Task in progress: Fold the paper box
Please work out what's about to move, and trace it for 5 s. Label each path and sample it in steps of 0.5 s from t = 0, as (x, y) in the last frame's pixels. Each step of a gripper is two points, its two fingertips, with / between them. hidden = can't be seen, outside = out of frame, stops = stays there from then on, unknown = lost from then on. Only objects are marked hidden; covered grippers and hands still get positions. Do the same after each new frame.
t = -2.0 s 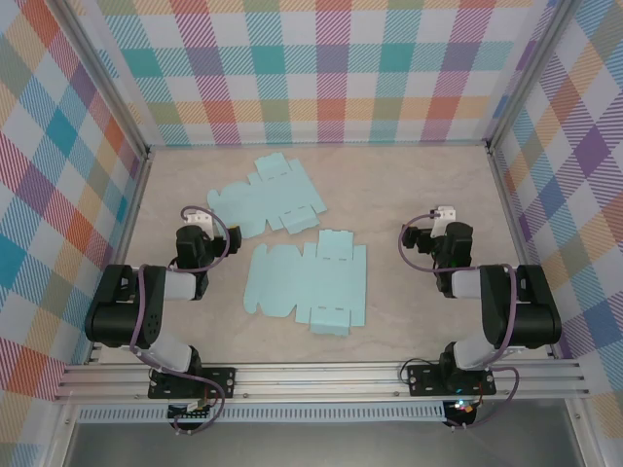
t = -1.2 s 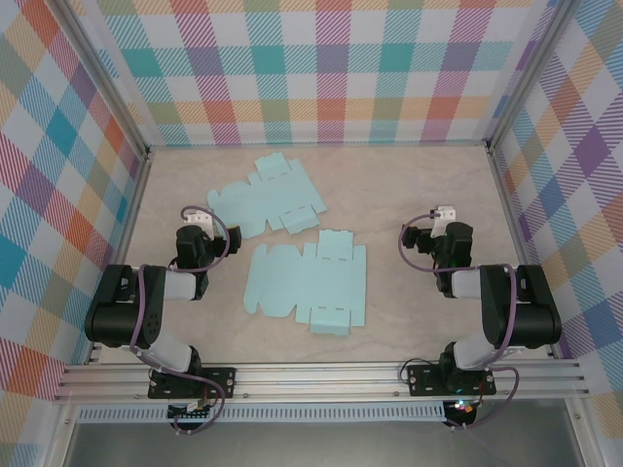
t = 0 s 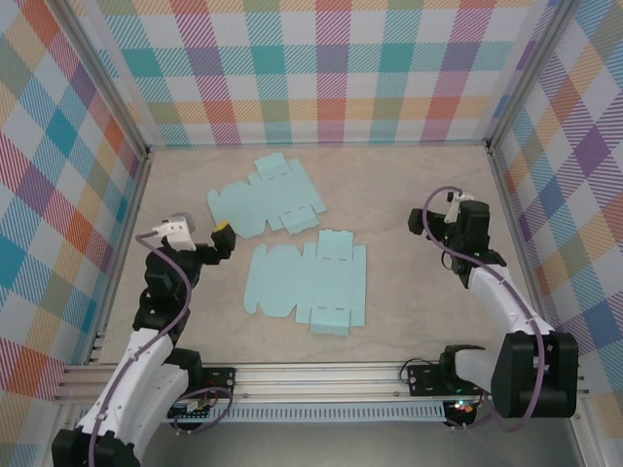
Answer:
light blue paper box blank: (310, 281) (310, 281) (310, 281) (310, 281) (315, 278) (321, 268) (326, 260) stops
robot's left gripper: (192, 224)/(226, 222) (226, 243)/(255, 242) (256, 250)/(284, 250) (276, 279)/(290, 280) (284, 283)/(294, 284) (281, 266)/(307, 270) (280, 204)/(307, 222) (299, 194)/(313, 215) (309, 204)/(312, 210) (309, 213)/(309, 213) (293, 216)/(293, 216)
robot's right gripper: (417, 213)/(448, 220) (389, 259)/(407, 270) (363, 290)/(378, 297) (356, 288)/(370, 294) (347, 282)/(357, 287) (354, 267)/(356, 267) (355, 249)/(356, 249) (355, 249)/(356, 249) (353, 247)/(354, 246) (352, 244)/(365, 238) (381, 233)/(405, 230)

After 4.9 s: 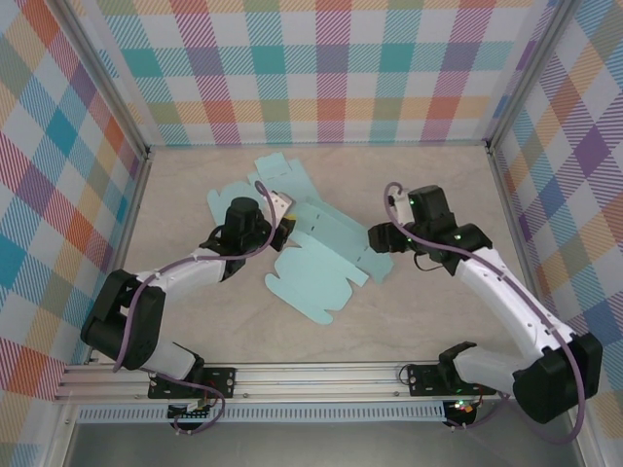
light blue paper box blank: (327, 257) (327, 252) (329, 249) (331, 242) (324, 227) (322, 228) (322, 232) (322, 233) (322, 231) (323, 231) (329, 235)
robot's left gripper: (294, 218)/(294, 218) (290, 214)/(290, 214) (289, 214)/(289, 214) (291, 214)/(291, 214) (259, 185)/(281, 195) (299, 156)/(312, 181) (316, 170)/(317, 193) (323, 173)/(324, 191) (325, 169)/(325, 188) (326, 172)/(325, 190) (324, 181)/(324, 181)
robot's right gripper: (373, 235)/(395, 230) (374, 243)/(397, 241) (378, 245)/(393, 245) (379, 240)/(380, 240) (371, 231)/(371, 230) (367, 238)/(368, 238) (366, 240)/(367, 239) (365, 241)/(366, 240) (364, 241)/(364, 241) (363, 241)/(364, 241) (367, 237)/(367, 237)

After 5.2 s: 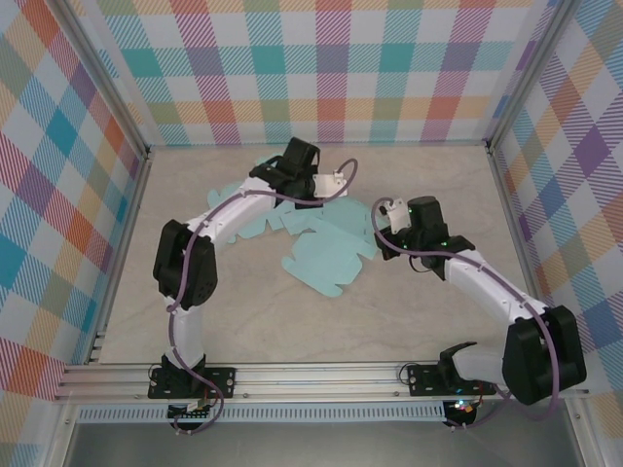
light blue paper box blank: (335, 239) (355, 237) (351, 236) (353, 233) (353, 230) (353, 229) (352, 228) (352, 228) (353, 232) stops
robot's left gripper: (323, 191)/(323, 191) (325, 198)/(325, 198) (318, 200)/(318, 200) (325, 192)/(325, 192) (324, 195)/(325, 195) (324, 197)/(324, 197) (322, 196)/(322, 197) (324, 197)/(324, 197) (328, 200)/(328, 200) (329, 199)/(329, 199) (334, 203)/(334, 203)
robot's right gripper: (376, 235)/(376, 235) (382, 227)/(396, 224) (404, 219)/(420, 222) (401, 221)/(413, 228) (387, 224)/(392, 227) (386, 217)/(392, 223) (381, 214)/(383, 217) (375, 210)/(379, 215) (377, 217)/(385, 227) (411, 217)/(420, 228) (423, 207)/(430, 216)

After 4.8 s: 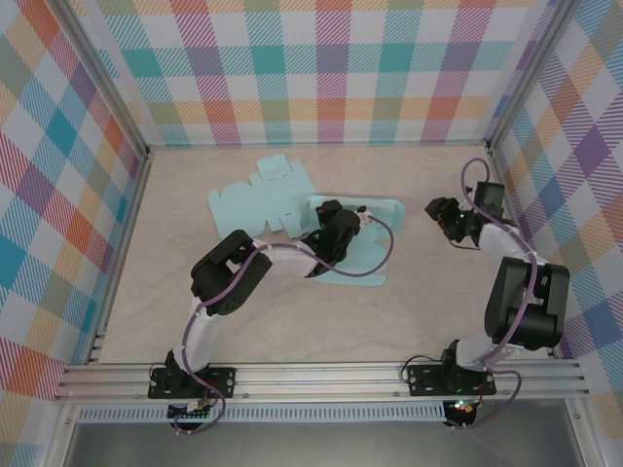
robot's right gripper: (426, 210)/(435, 221) (416, 205)/(422, 213) (407, 207)/(413, 214) (405, 207)/(411, 213) (400, 219)/(406, 226) (402, 224)/(409, 232) (407, 213)/(426, 224) (394, 222)/(416, 233) (390, 218)/(409, 228) (400, 222)/(420, 232) (420, 212)/(433, 221)

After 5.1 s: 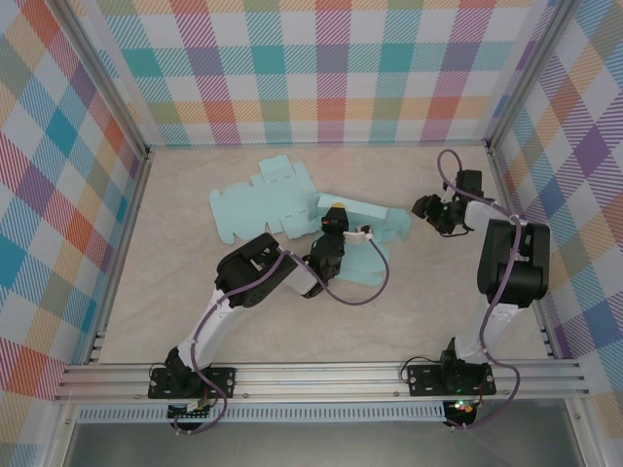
light blue paper box blank: (357, 234) (353, 236) (351, 237) (350, 237) (350, 239) (349, 240) (350, 241) (353, 242) (357, 244) (362, 245) (368, 246)
robot's left gripper: (340, 205)/(340, 205) (340, 205)/(340, 205) (340, 205)/(340, 205) (340, 205)/(340, 205) (340, 207)/(340, 207) (341, 207)/(341, 207) (341, 207)/(341, 207) (342, 208)/(342, 208) (344, 210)/(344, 210) (336, 204)/(344, 227) (281, 194)/(320, 208)
robot's right gripper: (414, 211)/(426, 220) (400, 221)/(413, 229) (394, 232)/(409, 240) (384, 239)/(398, 247) (379, 239)/(394, 245) (377, 239)/(394, 244) (377, 239)/(395, 244) (377, 235)/(393, 238) (381, 229)/(390, 231) (388, 229)/(389, 229) (398, 223)/(400, 224)

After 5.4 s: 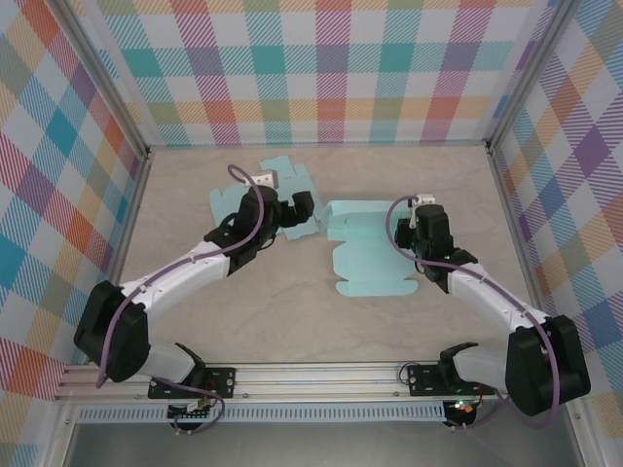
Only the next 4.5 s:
robot's left gripper: (273, 202)/(305, 196) (305, 212)/(339, 211) (297, 214)/(332, 213) (312, 218)/(346, 218) (300, 227)/(331, 225) (308, 257)/(328, 255) (330, 246)/(349, 244) (347, 240)/(361, 240) (341, 244)/(357, 245) (304, 225)/(323, 228)

